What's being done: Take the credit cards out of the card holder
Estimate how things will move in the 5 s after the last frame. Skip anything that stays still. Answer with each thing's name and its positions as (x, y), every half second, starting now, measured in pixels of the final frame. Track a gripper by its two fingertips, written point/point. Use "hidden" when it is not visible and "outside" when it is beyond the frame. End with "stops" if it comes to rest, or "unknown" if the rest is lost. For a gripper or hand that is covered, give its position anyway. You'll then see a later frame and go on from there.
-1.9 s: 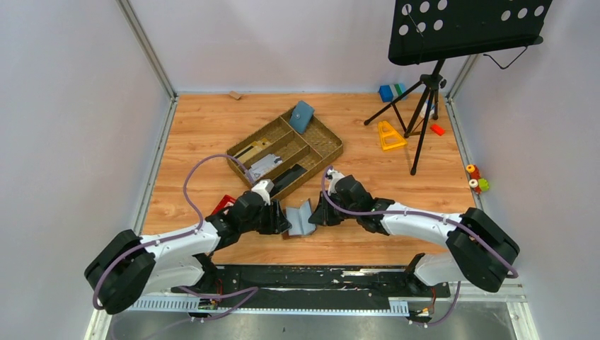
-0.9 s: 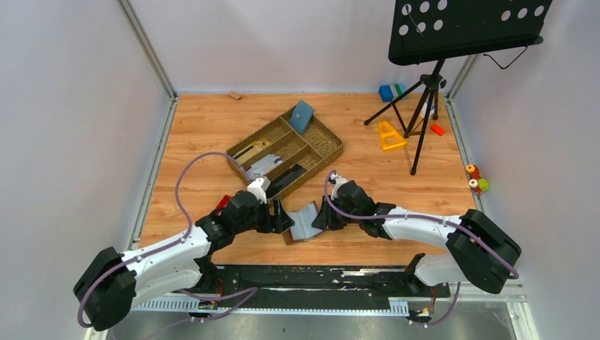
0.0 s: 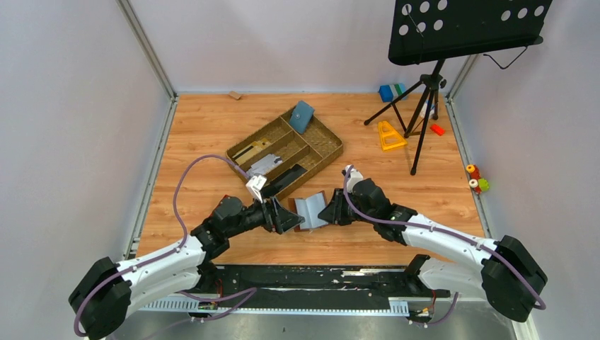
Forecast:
brown card holder with clear sleeves: (308, 212) (311, 209) (310, 210) (309, 216) (309, 218) (309, 220) (310, 222) stops
robot's left gripper: (291, 214)/(304, 218) (286, 217)/(301, 218) (292, 218)/(304, 219) (295, 224)/(300, 224) (297, 226)/(297, 226) (297, 224)/(297, 224) (297, 227)/(297, 227) (296, 227)/(296, 227) (296, 227)/(298, 228) (298, 226)/(308, 229) (299, 226)/(317, 230)
robot's right gripper: (319, 216)/(321, 216) (320, 214)/(322, 214) (319, 216)/(321, 215) (318, 220)/(320, 220) (318, 226)/(321, 226) (318, 222)/(329, 221) (319, 226)/(329, 225) (322, 223)/(325, 223) stops

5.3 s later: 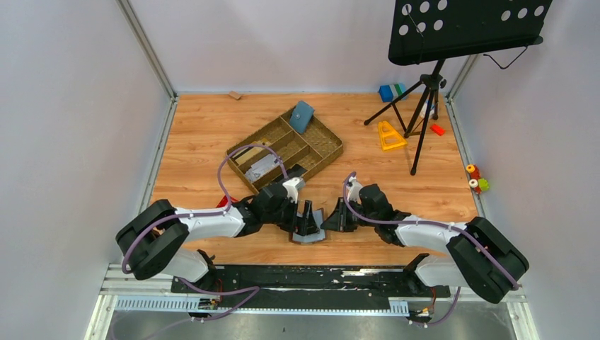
robot's left gripper: (300, 225)/(319, 231) (302, 224)/(321, 229) (304, 225)/(316, 228) (302, 228)/(310, 229) (300, 230)/(304, 231) (301, 224)/(305, 225) (280, 215)/(294, 216) (285, 215)/(303, 219) (296, 220)/(314, 226) (285, 219)/(302, 223) (272, 213)/(284, 215)

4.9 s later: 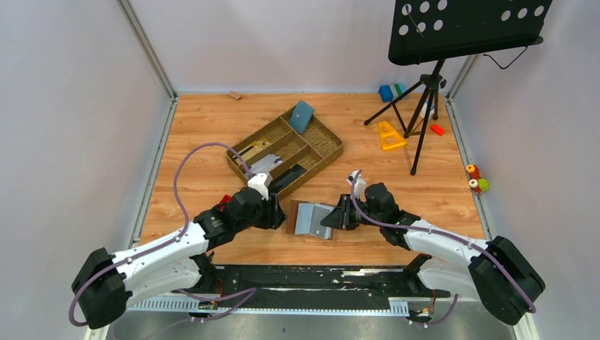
robot's left gripper: (274, 214)/(286, 216) (277, 212)/(297, 219) (289, 216)/(307, 224) (299, 219)/(312, 223) (305, 224)/(306, 224) (303, 227)/(303, 227) stops
robot's right gripper: (321, 223)/(322, 223) (321, 223)/(322, 223) (321, 224)/(322, 224) (320, 226)/(321, 226) (318, 231)/(320, 231) (315, 229)/(324, 229) (319, 233)/(326, 232) (321, 235)/(326, 235) (324, 232)/(325, 232) (321, 232)/(322, 232) (315, 230)/(316, 230)

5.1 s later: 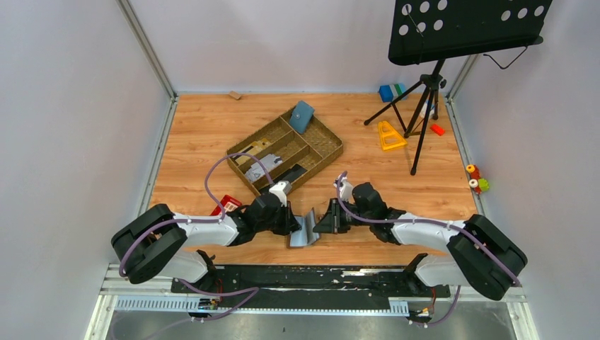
brown card holder with clear sleeves: (304, 229) (307, 230) (307, 230) (306, 230) (307, 229) (307, 230) (308, 230) (308, 231) (309, 230) (313, 228) (318, 225)
black credit card: (311, 227) (301, 231) (299, 231) (298, 231) (299, 230) (300, 231) (300, 232) (298, 233) (299, 231) (303, 229) (307, 226)
robot's left gripper: (301, 227)/(301, 227) (300, 228)/(300, 228) (300, 228)/(300, 228) (296, 227)/(296, 227) (287, 230)/(293, 230) (289, 227)/(296, 227) (291, 228)/(299, 228) (296, 230)/(296, 230) (295, 227)/(295, 227) (299, 225)/(299, 225) (303, 221)/(303, 221)
robot's right gripper: (314, 230)/(314, 230) (314, 232)/(322, 232) (315, 232)/(321, 231) (317, 231)/(318, 231) (319, 231)/(320, 231) (319, 232)/(320, 231) (318, 232)/(320, 232) (319, 231)/(324, 231) (324, 219)/(330, 217) (315, 222)/(319, 221) (315, 224)/(318, 223)

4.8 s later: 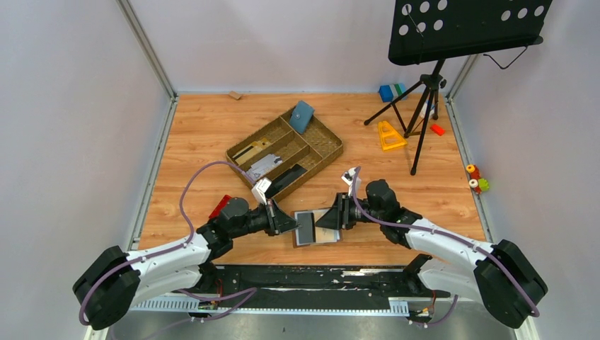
brown card holder with clear sleeves: (316, 227) (320, 223) (322, 219) (323, 218) (317, 218) (298, 221) (282, 231) (270, 227) stops
black credit card: (305, 228) (309, 224) (312, 220) (314, 219) (320, 216) (320, 189) (291, 161) (275, 151) (279, 164) (277, 180) (276, 185)
robot's left gripper: (301, 223)/(301, 223) (305, 219)/(305, 219) (307, 216)/(307, 216) (308, 214)/(308, 214) (302, 214)/(302, 214) (286, 215)/(286, 215) (263, 232)/(263, 232) (252, 230)/(252, 230) (252, 229)/(252, 229) stops
robot's right gripper: (316, 224)/(319, 223) (314, 225)/(316, 224) (318, 223)/(319, 223) (320, 222)/(320, 222) (327, 218)/(327, 218) (329, 193)/(329, 193) (296, 163)/(296, 163) (274, 152)/(274, 152) (282, 160)/(282, 160) (284, 172)/(284, 172) (280, 173)/(283, 177)

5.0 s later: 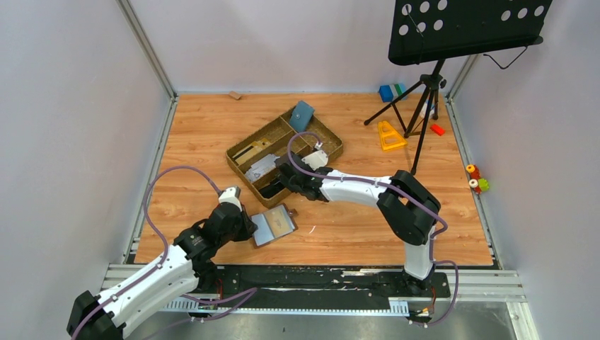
brown card holder with clear sleeves: (273, 224) (277, 225) (293, 215) (309, 204) (317, 199) (322, 197) (324, 200) (324, 206) (322, 208) (319, 208) (316, 208)
robot's left gripper: (255, 226)/(255, 226) (260, 226)/(260, 226) (279, 223)/(279, 223) (296, 200)/(296, 200) (303, 194)/(303, 194) (307, 194)/(307, 194) (307, 194)/(307, 194) (271, 198)/(286, 197) (291, 207)/(301, 208) (301, 208)/(309, 208) (308, 204)/(313, 204)
robot's right gripper: (279, 173)/(284, 177) (279, 166)/(297, 175) (300, 199)/(317, 194) (320, 208)/(331, 202) (327, 204)/(337, 199) (331, 205)/(338, 203) (333, 202)/(334, 201) (334, 209)/(335, 209) (330, 212)/(331, 212) (326, 210)/(327, 210) (325, 211)/(325, 210)

